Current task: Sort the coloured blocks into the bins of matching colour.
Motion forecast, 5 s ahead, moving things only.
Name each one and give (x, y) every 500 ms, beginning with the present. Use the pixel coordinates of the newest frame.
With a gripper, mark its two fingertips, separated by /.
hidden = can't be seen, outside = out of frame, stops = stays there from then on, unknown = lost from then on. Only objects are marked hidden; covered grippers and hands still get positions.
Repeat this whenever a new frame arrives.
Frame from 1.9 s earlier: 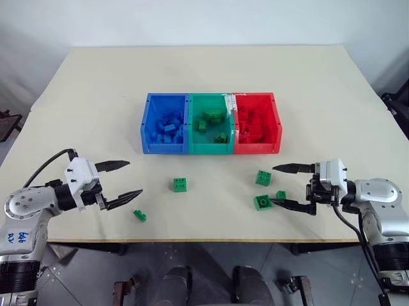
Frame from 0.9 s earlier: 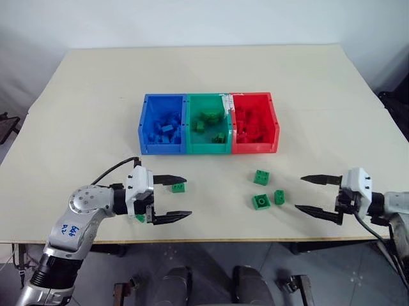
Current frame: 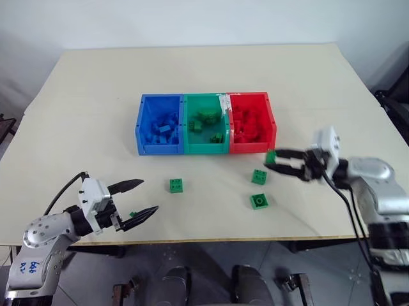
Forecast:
small green block: (271, 157) (208, 115) (202, 126) (195, 136) (196, 136) (198, 135) (194, 136) stops
upside-down square green block: (259, 201) (261, 203) (260, 202) (259, 201) (259, 203) (261, 205) (247, 180) (208, 119) (201, 136) (201, 136) (204, 136)
left gripper: (144, 180)/(159, 207) (125, 187)/(144, 208) (151, 180)/(165, 206) (178, 173)/(185, 203) (171, 176)/(179, 206) (158, 182)/(167, 212) (150, 184)/(161, 213) (115, 182)/(138, 202) (129, 180)/(148, 203) (174, 175)/(181, 207) (169, 174)/(175, 207)
right gripper: (270, 152)/(264, 165) (217, 105)/(206, 116) (270, 144)/(259, 164) (323, 184)/(312, 212) (303, 190)/(295, 214) (273, 195)/(271, 215) (243, 171)/(241, 187) (213, 106)/(200, 122) (225, 116)/(213, 141) (288, 176)/(279, 202) (267, 168)/(259, 193)

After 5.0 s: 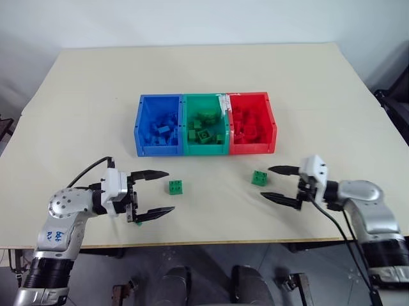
small green block: (192, 135) (191, 135) (185, 135) (185, 135) (183, 136) (181, 136) (189, 135) (185, 135) (189, 135) (193, 134) (193, 135)
upside-down square green block: (204, 136) (204, 136) (197, 136) (197, 136) (195, 136) (193, 136) (199, 136) (196, 136) (199, 136) (204, 135) (203, 135)
square green block: (259, 178) (259, 178) (208, 115) (207, 128) (205, 131) (203, 131) (210, 131) (206, 131) (210, 131) (214, 131) (214, 131)
square green block: (175, 187) (175, 187) (170, 189) (170, 189) (169, 189) (167, 189) (173, 188) (170, 189) (176, 190) (183, 172) (207, 122)
narrow green block: (135, 219) (135, 220) (130, 224) (130, 223) (129, 223) (127, 224) (133, 220) (130, 222) (133, 220) (136, 218) (137, 218)
left gripper: (169, 174)/(175, 207) (153, 180)/(162, 212) (125, 185)/(141, 212) (113, 186)/(134, 211) (115, 177)/(134, 202) (109, 174)/(127, 198) (99, 188)/(114, 214) (173, 176)/(178, 203) (175, 184)/(176, 200) (178, 167)/(182, 180) (200, 119)/(209, 129)
right gripper: (267, 168)/(259, 193) (258, 171)/(251, 185) (212, 108)/(197, 120) (205, 108)/(193, 134) (240, 143)/(233, 174) (265, 168)/(261, 200) (249, 171)/(249, 207) (257, 175)/(256, 211) (260, 175)/(256, 210) (271, 169)/(261, 202) (295, 152)/(274, 180)

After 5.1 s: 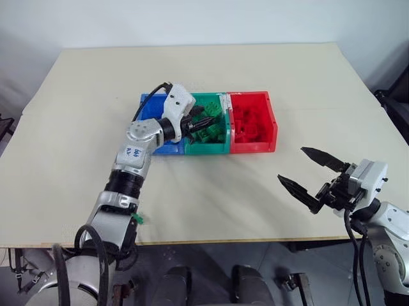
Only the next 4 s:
square green block: (214, 131) (207, 134) stops
square green block: (212, 110) (206, 121) stops
narrow green block: (137, 218) (133, 221) (132, 222) (132, 222) (131, 222) (139, 212) (172, 163) (203, 117) (198, 120)
left gripper: (206, 108)/(215, 118) (163, 129)/(178, 150) (134, 161)/(146, 188) (131, 187)/(136, 218) (136, 205)/(134, 234) (142, 206)/(141, 216) (171, 160)/(173, 168) (199, 112)/(206, 123) (194, 106)/(210, 127)
right gripper: (300, 148)/(277, 175) (274, 148)/(258, 180) (254, 162)/(248, 197) (250, 177)/(250, 212) (249, 184)/(251, 221) (253, 184)/(252, 220) (261, 172)/(255, 206) (281, 148)/(261, 174) (282, 147)/(260, 173)

